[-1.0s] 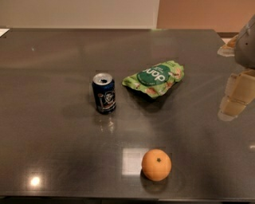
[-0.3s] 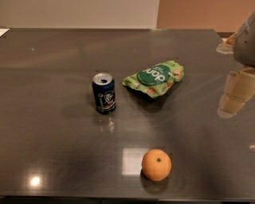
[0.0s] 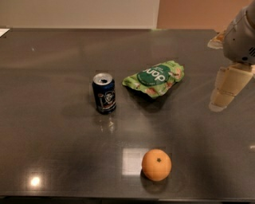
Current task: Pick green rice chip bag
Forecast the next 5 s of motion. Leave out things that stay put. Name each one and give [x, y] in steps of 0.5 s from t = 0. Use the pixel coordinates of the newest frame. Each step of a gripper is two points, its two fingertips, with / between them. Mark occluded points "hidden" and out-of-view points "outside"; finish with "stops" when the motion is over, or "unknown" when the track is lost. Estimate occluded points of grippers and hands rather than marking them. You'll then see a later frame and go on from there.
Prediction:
green rice chip bag: [155, 79] [155, 79] [155, 79] [155, 79] [155, 79] [155, 79] [155, 79] [157, 78] [159, 77] [156, 71] [153, 58]
robot gripper: [210, 45]/[216, 108] [193, 39]/[203, 97] [178, 35]/[191, 88] [166, 38]/[181, 87] [156, 45]/[172, 89] [149, 53]/[166, 92] [148, 61]/[165, 94] [151, 64]/[164, 89] [154, 68]/[163, 84] [155, 57]/[162, 74] [154, 42]/[163, 59]

